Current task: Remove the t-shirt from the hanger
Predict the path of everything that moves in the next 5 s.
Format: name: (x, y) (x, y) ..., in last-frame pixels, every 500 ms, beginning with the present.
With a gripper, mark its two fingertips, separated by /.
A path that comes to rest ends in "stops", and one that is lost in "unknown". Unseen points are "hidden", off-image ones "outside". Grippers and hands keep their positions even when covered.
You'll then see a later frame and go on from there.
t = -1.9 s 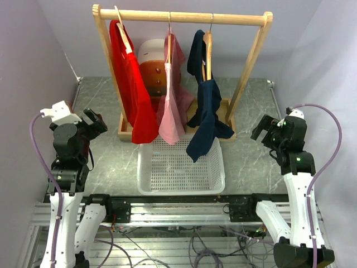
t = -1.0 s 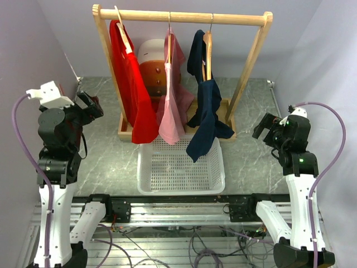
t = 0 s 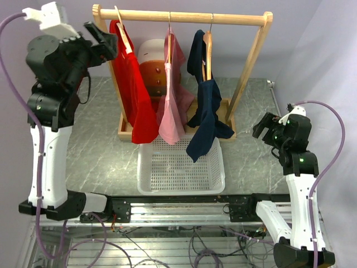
red t-shirt: (134, 89) (134, 89) (134, 89) (136, 90) (137, 90) (135, 91) (135, 87) (132, 87) (122, 106) (114, 127) (111, 136)
cream plastic hanger: (124, 38) (124, 38) (124, 38) (127, 38) (127, 37) (125, 39) (122, 36) (120, 39) (114, 64) (105, 90) (104, 102)
robot's left gripper: (92, 42)/(116, 36) (115, 45)/(137, 38) (115, 44)/(135, 37) (124, 44)/(141, 39) (119, 40)/(136, 34) (127, 39)/(128, 39) (127, 36)/(128, 36) (125, 34)/(127, 34) (116, 67)/(118, 67) (101, 94)/(103, 94) (107, 102)/(109, 103)
robot's right gripper: (255, 127)/(272, 134) (257, 125)/(275, 132) (258, 125)/(276, 131) (257, 124)/(276, 131) (256, 124)/(275, 130) (256, 124)/(274, 130) (255, 124)/(273, 131) (255, 123)/(273, 129) (254, 125)/(273, 132) (257, 118)/(276, 123) (254, 87)/(273, 90)

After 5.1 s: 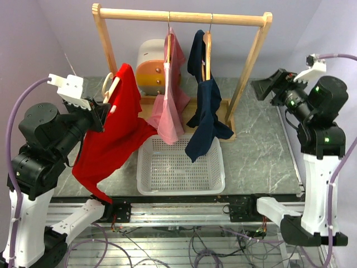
red t-shirt: (111, 136) (113, 137) (114, 137) (116, 138) (116, 139) (117, 135) (115, 139) (112, 142) (108, 146) (108, 148) (110, 152)
cream plastic hanger: (104, 103) (108, 103) (108, 104) (110, 104) (111, 104) (113, 110) (110, 113) (107, 115) (104, 117) (101, 111) (98, 103)
robot's left gripper: (108, 103)/(110, 103) (112, 104)/(113, 105) (111, 106)/(113, 106) (114, 107)/(116, 107) (114, 107)/(115, 108) (115, 112)/(116, 113) (113, 117)/(115, 118) (110, 119)/(112, 120) (106, 123)/(108, 124) (100, 123)/(102, 124) (93, 121)/(95, 122)
robot's right gripper: (252, 82)/(270, 84) (165, 87)/(186, 78) (131, 94)/(146, 85) (122, 92)/(136, 84) (127, 92)/(128, 91) (150, 66)/(151, 66) (149, 73)/(150, 73) (147, 79)/(148, 79) (146, 83)/(147, 83) (145, 86)/(146, 86) (150, 94)/(150, 94)

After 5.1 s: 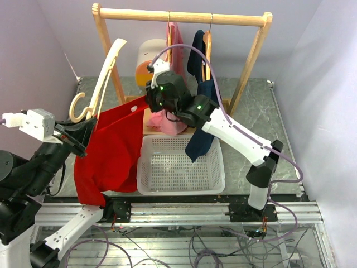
red t-shirt: (110, 153) (118, 157) (134, 141) (147, 129) (149, 132) (147, 135) (145, 138) (145, 168) (171, 152) (200, 129) (219, 124)
cream plastic hanger: (96, 100) (99, 98) (110, 96) (110, 84) (105, 78) (98, 77) (82, 69) (68, 68) (80, 81) (95, 96) (110, 102)
robot's left gripper: (94, 115)/(96, 116) (103, 104)/(105, 105) (114, 98)/(115, 98) (112, 89)/(114, 89) (105, 79)/(107, 78) (99, 73)/(101, 72) (62, 71)/(63, 70) (63, 68)/(64, 68) (61, 73)/(62, 73) (89, 96)/(91, 95) (112, 85)/(113, 85)
robot's right gripper: (146, 99)/(147, 99) (137, 120)/(138, 120) (150, 74)/(150, 73) (179, 55)/(180, 54) (165, 67)/(166, 66) (158, 77)/(159, 76) (179, 72)/(180, 71) (149, 124)/(149, 123) (175, 85)/(176, 84) (219, 37)/(220, 36) (214, 51)/(215, 50)

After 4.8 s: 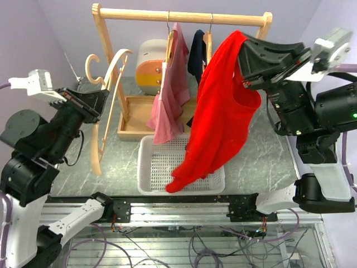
red t-shirt: (220, 113) (202, 135) (176, 144) (179, 166) (179, 171) stops
cream plastic hanger: (107, 106) (116, 95) (122, 87) (111, 76) (119, 67) (119, 54) (118, 49) (116, 53) (114, 55) stops
robot's left gripper: (107, 90)/(108, 89) (124, 75)/(126, 75) (125, 72)/(126, 71) (110, 60)/(111, 60) (120, 53)/(122, 52) (122, 37)/(123, 37) (121, 33)/(122, 32) (112, 41)/(120, 36) (97, 39)/(113, 31) (134, 26)/(154, 28) (156, 41)/(175, 45)
robot's right gripper: (236, 31)/(237, 30) (170, 71)/(171, 70) (183, 98)/(184, 98) (183, 137)/(184, 135) (174, 155)/(184, 145) (176, 141)/(189, 130) (175, 140)/(188, 128) (172, 140)/(186, 128) (172, 136)/(186, 125) (173, 130)/(187, 119) (175, 130)/(189, 120)

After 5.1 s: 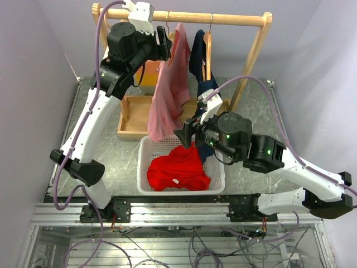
pink t-shirt: (168, 89) (168, 89) (166, 87) (164, 83) (160, 77) (152, 93) (142, 106) (142, 111) (141, 113) (141, 115) (154, 110)
yellow hanger: (168, 48) (168, 48) (168, 48) (164, 44) (157, 40) (152, 59) (141, 69) (142, 74) (141, 77) (142, 82) (153, 82)
robot's left gripper: (156, 40)/(173, 43) (160, 43)/(174, 46) (170, 45)/(170, 46) (167, 40)/(167, 41) (160, 37)/(160, 37) (154, 56)/(155, 56) (141, 67)/(141, 68) (144, 74)/(144, 74) (143, 77)/(143, 77) (142, 82)/(142, 82) (145, 94)/(145, 94)
robot's right gripper: (175, 130)/(189, 120) (175, 129)/(189, 120) (176, 129)/(191, 120) (177, 130)/(191, 121) (178, 130)/(192, 121) (173, 120)/(189, 112) (164, 78)/(180, 73) (154, 73)/(169, 68) (159, 69)/(171, 66) (174, 63)/(175, 63) (198, 49)/(199, 49)

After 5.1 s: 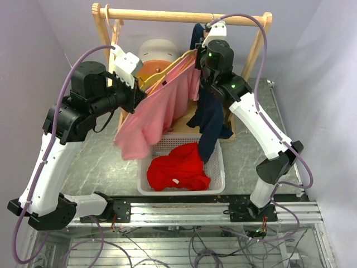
pink t-shirt: (156, 108) (155, 115) (153, 120) (154, 122) (156, 127) (160, 141) (161, 146) (167, 136) (189, 119) (196, 121) (197, 122)
yellow hanger: (155, 82) (159, 78) (156, 72) (156, 57) (155, 54) (149, 56) (145, 53) (149, 57) (150, 57) (147, 57) (146, 56)
robot's left gripper: (145, 94)/(145, 94) (145, 95)/(146, 95) (145, 87)/(145, 87) (149, 72)/(149, 72) (150, 61)/(150, 61) (146, 60)/(146, 60) (142, 59)/(142, 59) (144, 57)/(144, 57) (146, 58)/(146, 58) (144, 57)/(144, 57) (141, 57)/(141, 57)
robot's right gripper: (201, 50)/(202, 50) (197, 69)/(198, 69) (167, 88)/(168, 88) (154, 120)/(155, 119) (160, 149)/(160, 148) (179, 175)/(179, 174) (178, 168)/(178, 167) (176, 100)/(177, 99) (196, 57)/(197, 55) (209, 52)/(210, 51) (221, 53)/(222, 52)

